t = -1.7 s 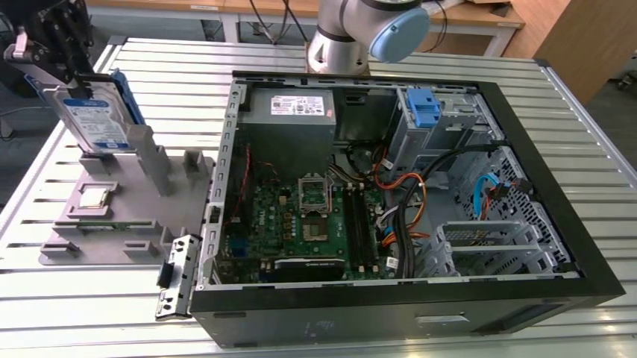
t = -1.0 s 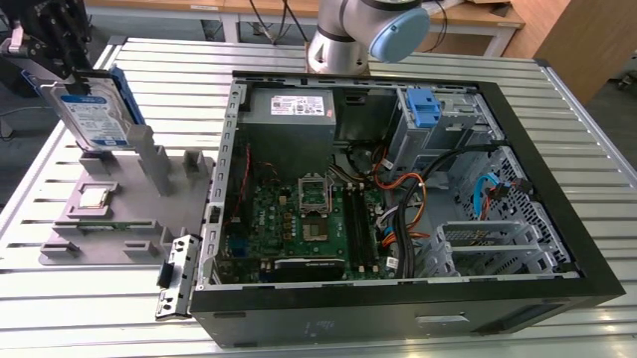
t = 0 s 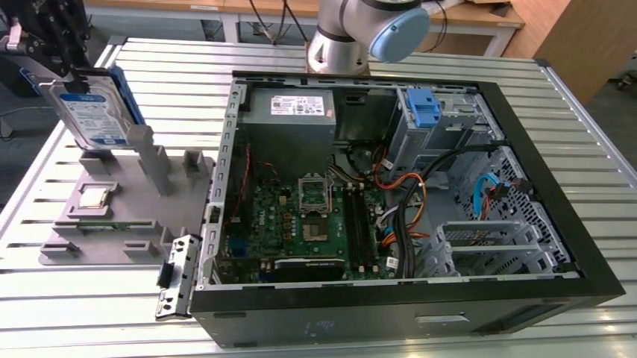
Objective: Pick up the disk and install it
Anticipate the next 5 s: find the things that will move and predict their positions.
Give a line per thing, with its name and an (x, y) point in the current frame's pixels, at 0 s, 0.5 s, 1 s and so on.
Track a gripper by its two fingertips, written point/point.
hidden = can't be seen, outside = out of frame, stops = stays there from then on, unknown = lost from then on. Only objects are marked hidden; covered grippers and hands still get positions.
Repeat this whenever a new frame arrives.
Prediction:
hard drive in blue caddy: (94, 109) (92, 107) (91, 105) (90, 104) (90, 102) (88, 101) (87, 99) stops
gripper: (86, 95)/(79, 107) (84, 93)/(77, 105) (83, 90)/(76, 103) (82, 89)/(75, 102) (81, 88)/(74, 101) (80, 86)/(73, 99) (79, 84)/(71, 96) (78, 83)/(70, 95) stops

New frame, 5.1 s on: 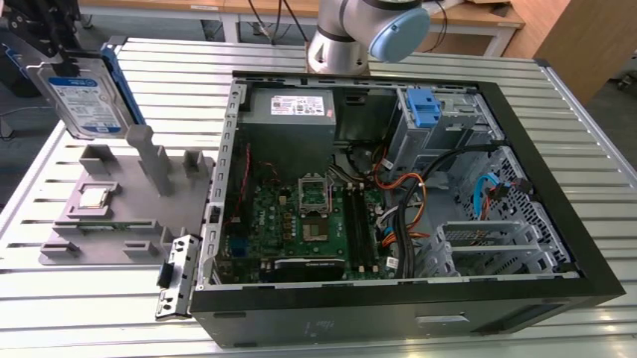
hard drive in blue caddy: (86, 94) (85, 94) (84, 93) (84, 92) (83, 91) (83, 91) (82, 90) (80, 86) (77, 82) (75, 77) (70, 68)
gripper: (75, 79)/(68, 91) (75, 78)/(67, 91) (75, 78)/(67, 90) (74, 77)/(67, 90) (73, 76)/(66, 88) (73, 75)/(65, 88) (73, 75)/(65, 88) (72, 74)/(64, 86) (69, 69)/(61, 81) (64, 61)/(55, 73) (58, 52)/(49, 64)

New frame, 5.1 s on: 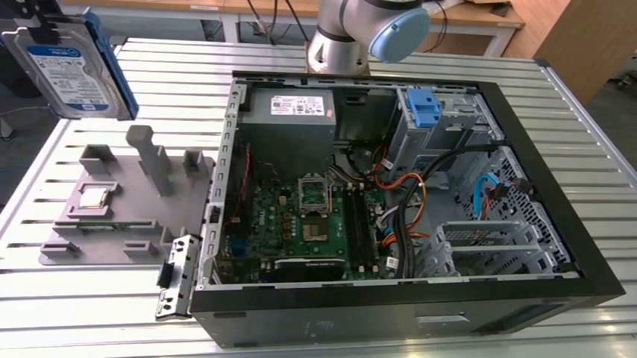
hard drive in blue caddy: (69, 66) (67, 62) (66, 60) (65, 59) (63, 55) (60, 50) (58, 46) (55, 43) (53, 39) (51, 36) (50, 33)
gripper: (57, 50)/(48, 62) (53, 43)/(43, 56) (52, 43)/(43, 55) (52, 43)/(43, 55) (49, 39)/(40, 51) (45, 32)/(36, 44) (41, 26)/(31, 38) (38, 21)/(27, 33) (38, 21)/(27, 33) (36, 18)/(25, 30) (32, 12)/(21, 24)

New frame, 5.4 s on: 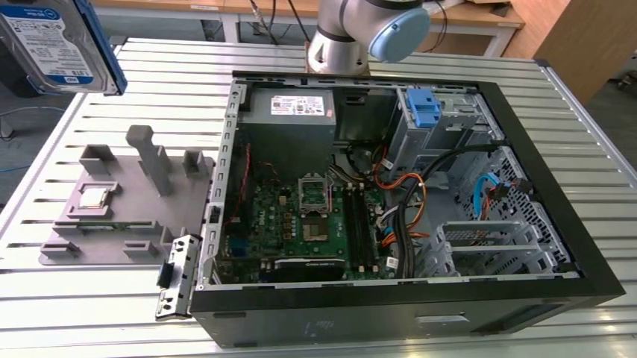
hard drive in blue caddy: (49, 32) (48, 30) (47, 28) (45, 26) (44, 23) (42, 19) (40, 16) (38, 13) stops
gripper: (32, 12)/(21, 24) (32, 11)/(21, 24) (29, 8)/(18, 20) (29, 7)/(18, 19) (28, 6)/(17, 18) outside/(12, 11) outside/(9, 6) outside/(6, 2) stops

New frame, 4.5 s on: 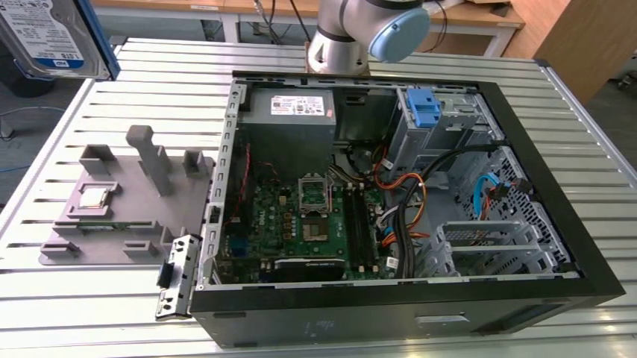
hard drive in blue caddy: (37, 11) (37, 11) (36, 10) (36, 9) (38, 9) (42, 9) (50, 9) (58, 10) (67, 10) (73, 10) (77, 10)
gripper: outside/(5, 1) outside/(5, 1) outside outside outside outside outside outside outside outside outside

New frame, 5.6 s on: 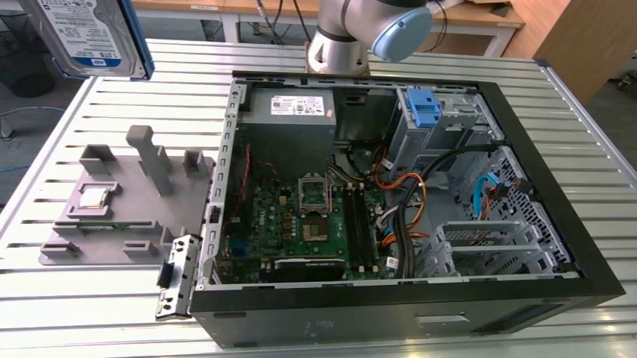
hard drive in blue caddy: (79, 10) (82, 10) (86, 10) (92, 10) (98, 10) (105, 11) (111, 11) (119, 11) (126, 12) (135, 12) (138, 12)

